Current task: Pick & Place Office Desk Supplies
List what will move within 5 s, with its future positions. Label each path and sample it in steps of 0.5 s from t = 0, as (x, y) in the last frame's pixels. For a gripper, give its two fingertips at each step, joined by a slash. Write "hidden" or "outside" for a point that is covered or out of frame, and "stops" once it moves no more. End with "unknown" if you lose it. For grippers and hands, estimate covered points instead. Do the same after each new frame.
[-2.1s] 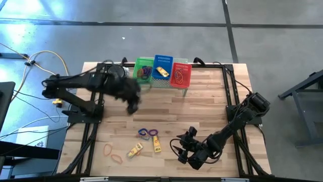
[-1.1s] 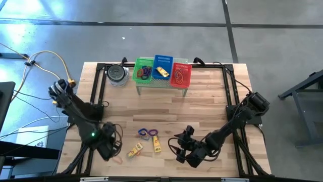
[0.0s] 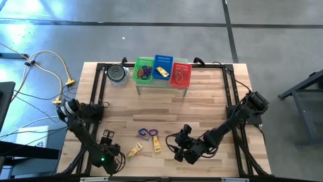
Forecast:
robot's left gripper: (106, 141)/(105, 144) (108, 144)/(107, 147) (108, 143)/(107, 146) (108, 145)/(108, 145) (109, 144)/(109, 144) (109, 145)/(109, 145) (109, 145)/(109, 145) (114, 142)/(114, 142) (113, 145)/(113, 145) (113, 144)/(113, 147) (116, 140)/(115, 146)

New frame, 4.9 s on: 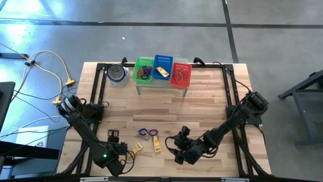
robot's left gripper: (116, 141)/(115, 147) (113, 140)/(112, 146) (109, 142)/(108, 148) (109, 141)/(107, 146) (107, 142)/(107, 142) (107, 141)/(107, 141) (108, 140)/(108, 140) (108, 139)/(108, 139) (109, 141)/(109, 141) (116, 136)/(116, 137) (116, 135)/(117, 141)

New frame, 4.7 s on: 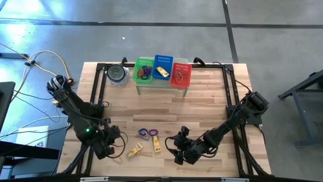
robot's left gripper: (116, 136)/(116, 138) (118, 138)/(118, 144) (119, 140)/(120, 146) (119, 140)/(120, 145) (109, 139)/(113, 143) (108, 139)/(112, 143) (107, 139)/(111, 143) (106, 139)/(109, 142) (109, 140)/(109, 140) (115, 140)/(115, 140) (135, 138)/(135, 138)

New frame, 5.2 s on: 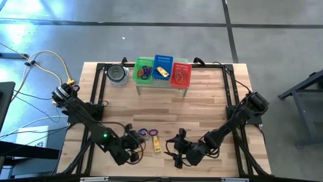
red rubber band: (143, 145) (150, 145) (155, 145) (155, 145) (156, 145) (157, 145) (161, 146) (165, 147) (175, 144) (189, 106) (178, 76)
robot's left gripper: (145, 141)/(145, 141) (154, 140)/(154, 140) (156, 141)/(156, 141) (158, 140)/(158, 140) (159, 140)/(159, 140) (159, 140)/(159, 140) (158, 140)/(158, 144) (158, 135)/(159, 143) (155, 139)/(156, 147) (151, 147)/(150, 155) (149, 148)/(148, 155)
robot's right gripper: (164, 152)/(166, 142) (157, 154)/(158, 144) (157, 147)/(160, 138) (156, 145)/(159, 137) (156, 145)/(158, 139) (157, 144)/(157, 144) (157, 144)/(157, 144) (160, 147)/(160, 147) (175, 141)/(175, 141) (185, 108)/(185, 108) (179, 75)/(179, 75)

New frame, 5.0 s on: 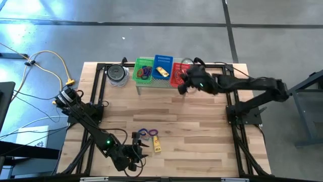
robot's left gripper: (149, 148)/(148, 155) (145, 149)/(144, 156) (145, 149)/(144, 156) (145, 149)/(144, 156) (145, 149)/(144, 157) (146, 148)/(145, 155) (146, 147)/(145, 155) (146, 148)/(145, 155) (143, 144)/(141, 152) (139, 143)/(137, 150) (138, 143)/(136, 151)
robot's right gripper: (179, 75)/(179, 75) (176, 75)/(176, 75) (171, 75)/(177, 72) (170, 78)/(173, 73) (183, 127)/(183, 119) (189, 151)/(192, 141) (177, 167)/(179, 158) (174, 174)/(174, 156) (174, 160)/(179, 144) (168, 151)/(176, 138) (164, 155)/(170, 143)

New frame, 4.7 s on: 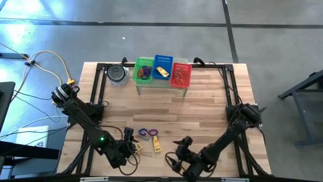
robot's left gripper: (139, 142)/(137, 150) (138, 145)/(135, 152) (134, 149)/(132, 156) (130, 153)/(129, 161) (134, 151)/(133, 159) (144, 144)/(144, 151) (149, 147)/(150, 154) (153, 154)/(152, 161) (150, 149)/(149, 156) (155, 150)/(155, 157) (154, 154)/(153, 161)
robot's right gripper: (166, 154)/(172, 141) (163, 154)/(169, 143) (156, 160)/(160, 150) (155, 157)/(159, 148) (153, 157)/(157, 148) (154, 158)/(158, 150) (154, 158)/(159, 149) (154, 155)/(159, 147) (153, 154)/(159, 146) (153, 153)/(158, 144) (155, 156)/(159, 148)

